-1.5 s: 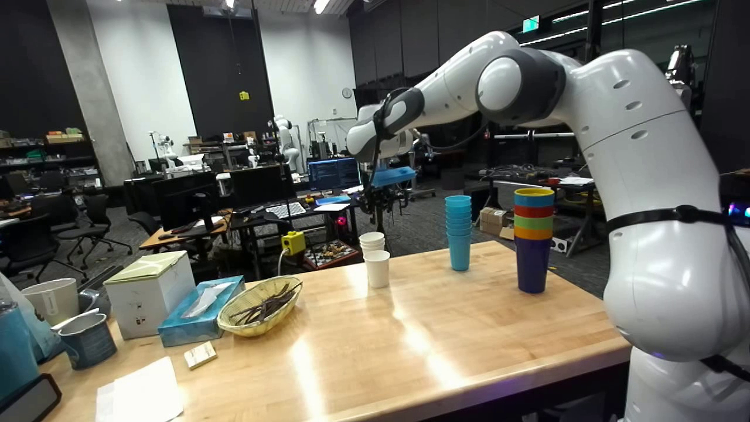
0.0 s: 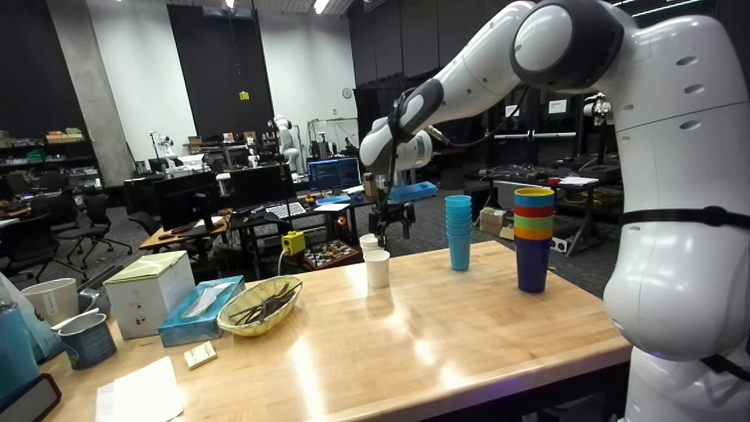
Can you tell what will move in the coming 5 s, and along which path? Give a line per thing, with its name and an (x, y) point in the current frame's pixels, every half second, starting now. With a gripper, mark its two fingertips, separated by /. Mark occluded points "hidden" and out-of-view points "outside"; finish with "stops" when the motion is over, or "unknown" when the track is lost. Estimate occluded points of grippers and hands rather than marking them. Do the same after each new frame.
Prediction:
white paper cup: (377, 268) (377, 268) (377, 268) (377, 268) (380, 270) (381, 270) (380, 257) (376, 240) (371, 223) stops
gripper: (406, 239)/(383, 247) (406, 247)/(383, 254) (404, 246)/(381, 253) (401, 252)/(383, 257) (393, 263)/(389, 265) (390, 264)/(389, 264) (388, 251)/(388, 252) (389, 232)/(389, 232) (383, 215)/(382, 215) (374, 205)/(374, 206) (377, 210)/(377, 211)

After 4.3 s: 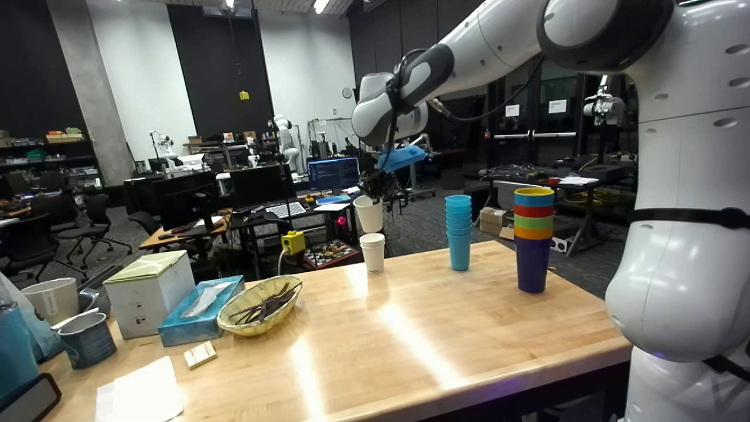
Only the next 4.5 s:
white paper cup: (369, 213) (370, 218) (372, 222) (372, 226) (371, 228) (372, 236) (373, 246) stops
gripper: (378, 208)/(377, 208) (375, 207)/(374, 207) (381, 214)/(380, 215) (381, 218)/(381, 218) (380, 220)/(379, 220) (379, 225)/(378, 225) (385, 224)/(374, 230) (393, 221)/(371, 230) (404, 225)/(380, 233) (415, 245)/(390, 252)

